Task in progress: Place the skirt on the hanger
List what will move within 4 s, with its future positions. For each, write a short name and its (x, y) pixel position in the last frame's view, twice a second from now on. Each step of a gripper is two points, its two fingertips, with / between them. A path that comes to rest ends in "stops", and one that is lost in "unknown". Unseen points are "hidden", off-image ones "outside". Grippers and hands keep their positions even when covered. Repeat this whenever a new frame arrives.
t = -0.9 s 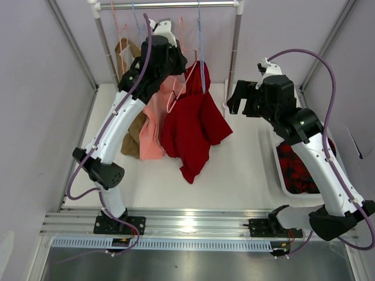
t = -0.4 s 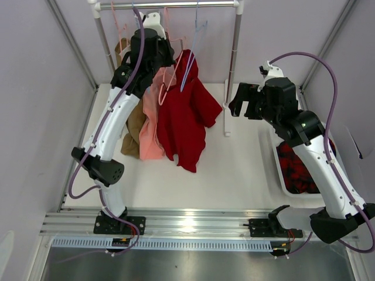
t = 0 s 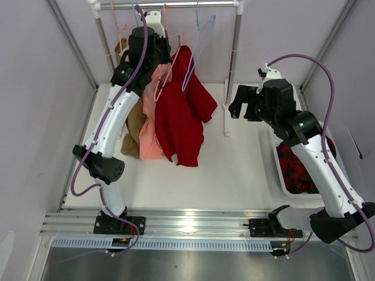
dark red skirt: (183, 109) (181, 101) (179, 100) (179, 102) (177, 97) (179, 91) (180, 96) stops
pink wire hanger: (168, 59) (168, 52) (171, 50) (172, 53) (169, 47) (174, 44) (175, 48) (174, 49) (172, 49)
robot's left gripper: (169, 47)/(169, 47) (168, 37)/(168, 37) (172, 36)/(172, 36) (173, 43)/(173, 43) (168, 33)/(168, 33) (174, 30)/(174, 30) (172, 39)/(175, 39) (155, 30)/(173, 29) (151, 89)/(168, 93)
robot's right gripper: (231, 107)/(253, 108) (232, 107)/(253, 108) (230, 110)/(252, 111) (230, 113)/(251, 114) (230, 113)/(252, 114) (229, 113)/(251, 114) (229, 113)/(251, 114) (231, 113)/(253, 114) (239, 119)/(262, 121)

